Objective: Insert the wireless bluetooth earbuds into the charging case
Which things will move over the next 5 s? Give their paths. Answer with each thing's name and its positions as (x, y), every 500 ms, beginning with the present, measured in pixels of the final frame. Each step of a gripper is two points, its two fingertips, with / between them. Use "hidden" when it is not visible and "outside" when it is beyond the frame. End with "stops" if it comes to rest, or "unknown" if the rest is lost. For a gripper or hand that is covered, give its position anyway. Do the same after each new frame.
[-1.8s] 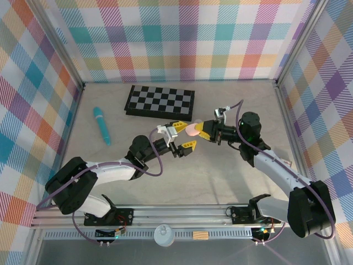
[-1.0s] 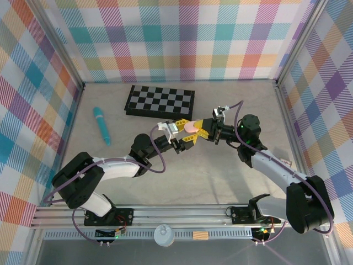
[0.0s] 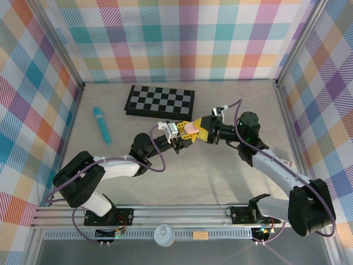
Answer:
pink charging case: (191, 128) (187, 128) (188, 131) (186, 131) (186, 131) (186, 131) (186, 132) (186, 131) (186, 132) (184, 131) (182, 129)
robot's left gripper: (192, 125)/(195, 132) (188, 126)/(191, 133) (189, 130)/(191, 137) (188, 130)/(190, 137) (188, 131)/(190, 138) (189, 133)/(190, 140) (188, 133)/(190, 140) (189, 134)/(190, 141) (188, 133)/(189, 140) (186, 131)/(187, 138) (184, 130)/(185, 137)
robot's right gripper: (194, 124)/(194, 131) (193, 131)/(203, 124) (191, 139)/(202, 123) (191, 136)/(203, 121) (191, 129)/(204, 115) (192, 122)/(206, 109) (190, 126)/(201, 112) (189, 125)/(196, 116) (189, 127)/(198, 114) (190, 131)/(199, 115) (187, 128)/(191, 119)

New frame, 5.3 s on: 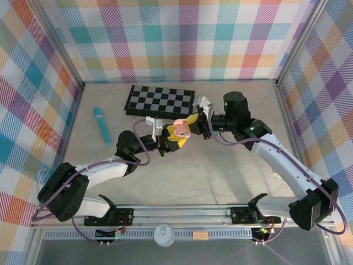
pink charging case: (181, 129) (183, 128) (183, 125) (183, 126) (181, 127) (181, 127) (179, 126) (173, 127) (171, 127) (169, 128) (168, 128)
robot's left gripper: (184, 131)/(185, 138) (184, 129)/(185, 139) (183, 127)/(185, 140) (183, 127)/(185, 138) (183, 127)/(185, 137) (184, 129)/(185, 135) (182, 128)/(183, 135) (174, 128)/(176, 134) (170, 129)/(172, 136) stops
robot's right gripper: (185, 124)/(185, 122) (185, 123)/(186, 123) (186, 120)/(187, 120) (186, 120)/(186, 120) (185, 121)/(185, 121) (184, 122)/(185, 121) (187, 127)/(194, 113) (202, 113)/(212, 112) (178, 137)/(184, 141) (169, 137)/(174, 141) (167, 136)/(170, 139)

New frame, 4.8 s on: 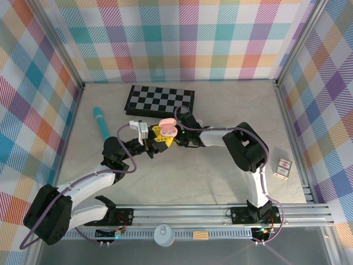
pink charging case: (168, 128) (168, 129) (166, 128) (164, 127) (163, 127) (161, 128) (161, 129) (163, 130) stops
pink earbud: hidden hidden hidden hidden hidden (172, 141) (181, 142) (188, 145) (188, 147) stops
robot's left gripper: (170, 129)/(172, 136) (170, 130)/(172, 136) (170, 129)/(172, 135) (166, 128)/(169, 135) (163, 128)/(166, 135) (162, 128)/(166, 135) (162, 130)/(165, 136) (164, 131)/(168, 137) stops
robot's right gripper: (168, 137)/(171, 140) (166, 137)/(168, 139) (165, 137)/(167, 139) (163, 136)/(165, 137) (164, 136)/(165, 137) (168, 137)/(170, 138) (182, 140)/(184, 141) (189, 143)/(191, 144) (188, 145)/(190, 147) (184, 144)/(188, 146) (184, 145)/(187, 146)

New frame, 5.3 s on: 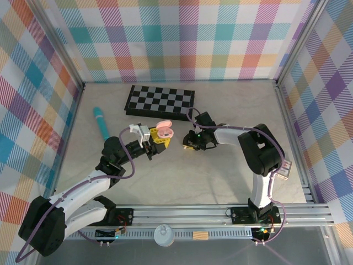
pink earbud: (185, 147) (184, 146) (189, 146) hidden hidden (171, 132) (170, 132) (169, 131) (168, 130) (167, 129) (158, 127)
robot's left gripper: (165, 131)/(169, 137) (166, 132)/(169, 138) (166, 131)/(170, 137) (168, 132)/(171, 137) (170, 131)/(173, 136) (172, 133)/(174, 139) (172, 133)/(174, 139) (172, 133)/(174, 139) (172, 132)/(174, 138) (170, 129)/(172, 135) (162, 125)/(165, 132)
robot's right gripper: (183, 145)/(187, 146) (183, 144)/(185, 145) (189, 143)/(190, 144) (200, 139)/(202, 139) (198, 130)/(200, 130) (180, 130)/(181, 128) (175, 132)/(176, 130) (176, 131)/(178, 129) (174, 137)/(178, 130) (180, 131)/(187, 123) (188, 127)/(196, 129)

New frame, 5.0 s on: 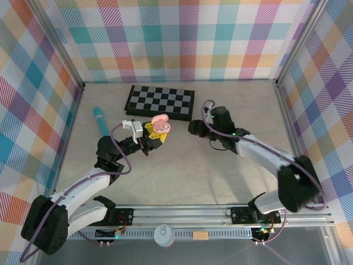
pink charging case: (161, 124) (161, 125) (161, 125) (161, 125) (161, 125) (161, 125) (160, 125) (156, 122) (150, 120) stops
pink earbud: (158, 127) (158, 128) (158, 128) (158, 128) (158, 128) (158, 128) (157, 128) (153, 125) (147, 123) stops
robot's left gripper: (162, 125)/(165, 132) (162, 126)/(165, 132) (162, 126)/(165, 133) (162, 126)/(165, 133) (162, 126)/(165, 133) (162, 127)/(165, 133) (162, 127)/(165, 133) (154, 120)/(158, 127) stops
robot's right gripper: (189, 127)/(196, 128) (154, 132)/(161, 134) (148, 135)/(154, 135) (152, 142)/(157, 143) (152, 141)/(158, 141) (148, 134)/(154, 134) (151, 142)/(156, 142) (154, 140)/(160, 139) (146, 141)/(153, 139) (150, 146)/(156, 144) (148, 151)/(153, 147)

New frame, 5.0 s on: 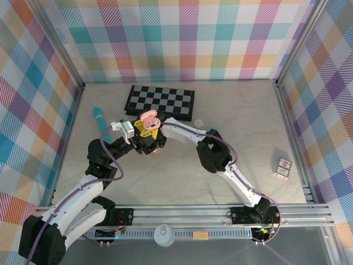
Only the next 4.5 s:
pink charging case: (151, 120) (151, 120) (151, 120) (153, 119) (158, 118) (167, 121) (174, 123) (176, 123) (174, 118) (173, 118)
pink earbud: (148, 124) (148, 124) (148, 124) (151, 122) (156, 120) (165, 123) (172, 125) (174, 125) hidden hidden
pink earbud: (155, 151) hidden hidden (169, 144) hidden hidden hidden hidden hidden hidden
robot's left gripper: (152, 121)/(156, 127) (152, 121)/(156, 127) (152, 121)/(156, 127) (154, 120)/(159, 127) (159, 119)/(163, 125) (168, 122)/(172, 127) (177, 126)/(181, 131) (177, 123)/(182, 128) (176, 119)/(181, 124) (176, 119)/(180, 123)
robot's right gripper: (148, 151)/(153, 147) (151, 151)/(154, 148) (153, 149)/(154, 148) (170, 139)/(172, 138) (192, 130)/(194, 130) (189, 123)/(191, 123) (178, 116)/(180, 116) (169, 118)/(171, 117) stops

